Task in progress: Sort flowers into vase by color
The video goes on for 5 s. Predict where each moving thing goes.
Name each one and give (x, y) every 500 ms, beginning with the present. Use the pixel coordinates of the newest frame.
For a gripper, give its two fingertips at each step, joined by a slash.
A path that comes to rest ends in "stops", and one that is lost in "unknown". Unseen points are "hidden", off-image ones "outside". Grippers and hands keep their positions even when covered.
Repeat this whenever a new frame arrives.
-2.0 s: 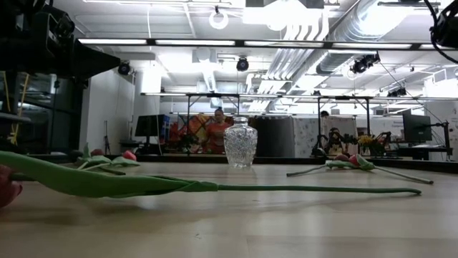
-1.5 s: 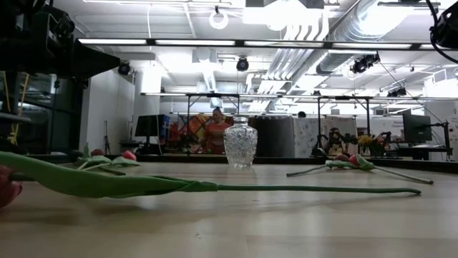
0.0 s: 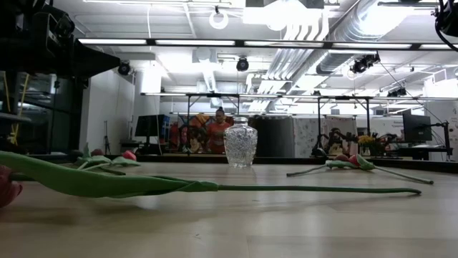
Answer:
robot's right gripper: outside outside outside outside outside (219, 33)/(222, 43) (169, 70)/(174, 79) (107, 119)/(116, 122) (105, 152)/(118, 152) (105, 169)/(119, 168) (130, 186)/(131, 186)

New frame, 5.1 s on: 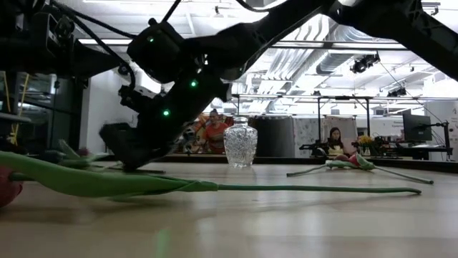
dark purple tulip: (87, 162) (131, 143) (168, 109) (190, 80) (208, 52) (241, 59) (304, 165) stops
open dusty pink tulip: (92, 159) (135, 141) (168, 108) (179, 109) (183, 144) (186, 167) stops
red tulip: (119, 162) (147, 140) (167, 107) (177, 110) (185, 142) (189, 163) stops
dusty pink tulip: (328, 165) (328, 165) (328, 165) (328, 165) (328, 165) (328, 165) (328, 165) (328, 165) (328, 165) (325, 165) (316, 164)
robot's right gripper: (139, 184)/(140, 184) (189, 127)/(189, 127) (213, 56)/(213, 56) (221, 38)/(221, 38) (232, 27)/(232, 27) outside (306, 10)/(306, 10) (299, 122)/(303, 125) (296, 159)/(301, 161) (296, 159)/(301, 161) (292, 172)/(297, 172)

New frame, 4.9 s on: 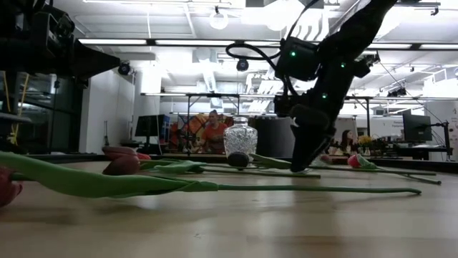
dark purple tulip: (304, 165) (304, 165) (304, 165) (301, 138) (295, 94) hidden hidden hidden hidden hidden hidden
robot's right gripper: (294, 175)/(299, 176) (288, 162)/(291, 162) (296, 169)/(299, 169) (297, 164)/(297, 164) (302, 52)/(302, 52) outside outside outside stops

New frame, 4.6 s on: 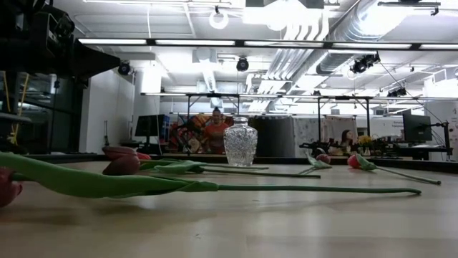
robot's right gripper: outside outside outside outside outside outside outside (270, 79)/(281, 85) (265, 106)/(277, 109) (298, 144)/(315, 145) (310, 144)/(329, 145)

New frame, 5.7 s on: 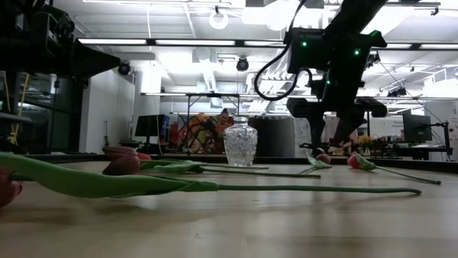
red tulip: (381, 168) (381, 168) (381, 168) (381, 168) (350, 132) (294, 70) (249, 37) (246, 44) (244, 50) (239, 62) (232, 82)
robot's right gripper: (316, 144)/(335, 144) (315, 135)/(333, 133) (374, 163)/(394, 156) (370, 171)/(387, 166) (372, 162)/(372, 161) (288, 67)/(288, 67) (241, 21)/(241, 21) (245, 31)/(245, 31) (239, 39)/(239, 39) (237, 53)/(237, 53) (229, 71)/(233, 73)

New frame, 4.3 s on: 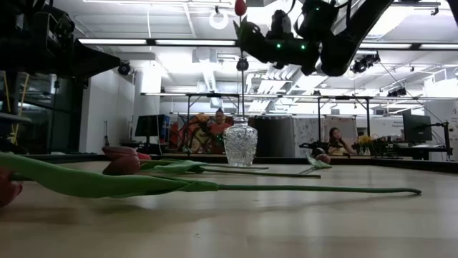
open dusty pink tulip: (186, 167) (186, 167) (186, 167) (186, 167) (186, 167) (187, 167) (188, 167) (188, 167) (179, 125) (222, 86) (147, 139)
red tulip: (192, 163) (192, 163) (192, 163) (192, 163) (192, 163) (187, 163) (182, 163) (182, 163) (182, 119) (230, 72) (249, 70)
red tulip: (242, 54) (235, 74) (229, 90) stops
robot's right gripper: (239, 46)/(239, 46) (231, 68)/(232, 69) (229, 80)/(241, 83) (240, 62)/(251, 72) (210, 126)/(220, 137) (211, 162)/(220, 162) (209, 177)/(217, 174) (224, 187)/(224, 187) (212, 119)/(212, 119) (242, 68)/(242, 68) (257, 67)/(257, 67)

